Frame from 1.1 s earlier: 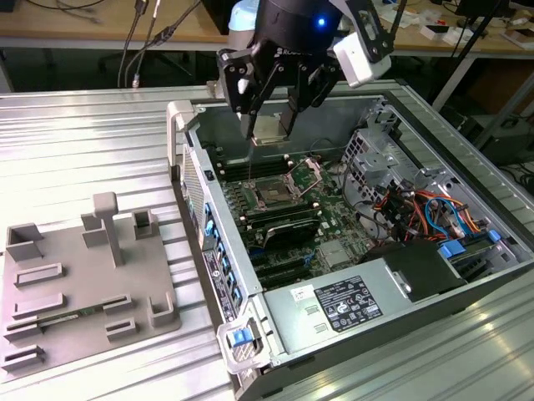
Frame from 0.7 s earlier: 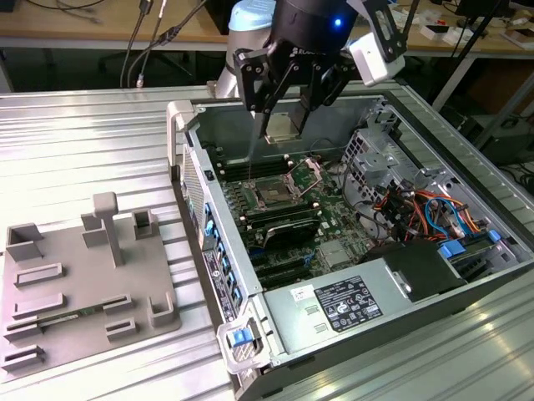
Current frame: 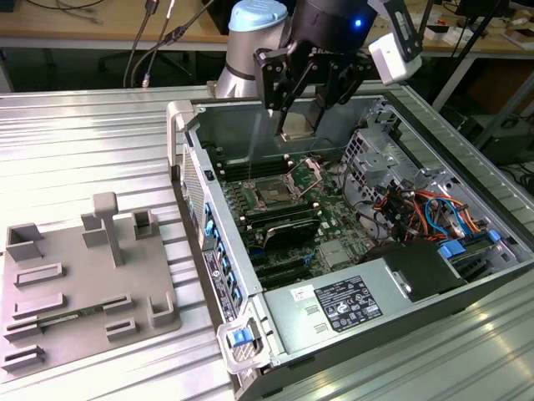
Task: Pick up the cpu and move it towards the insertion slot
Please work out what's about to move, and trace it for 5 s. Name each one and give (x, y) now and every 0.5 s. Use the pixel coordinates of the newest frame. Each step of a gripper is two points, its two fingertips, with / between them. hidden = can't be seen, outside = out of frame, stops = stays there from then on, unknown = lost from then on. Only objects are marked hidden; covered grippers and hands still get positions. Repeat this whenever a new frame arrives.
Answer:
square silver CPU: (295, 125) (308, 124) (319, 123) (325, 123) (328, 122) (324, 117) (318, 110) (314, 104) (309, 101) (304, 98) (300, 94)
black robot gripper: (276, 134)/(313, 129) (290, 132)/(325, 128) (301, 131)/(336, 127) (307, 130)/(342, 126) (310, 129)/(345, 125) (306, 124)/(340, 120) (301, 117)/(334, 113) (296, 112)/(330, 108) (291, 107)/(325, 104) (287, 105)/(320, 102) (284, 101)/(315, 99)

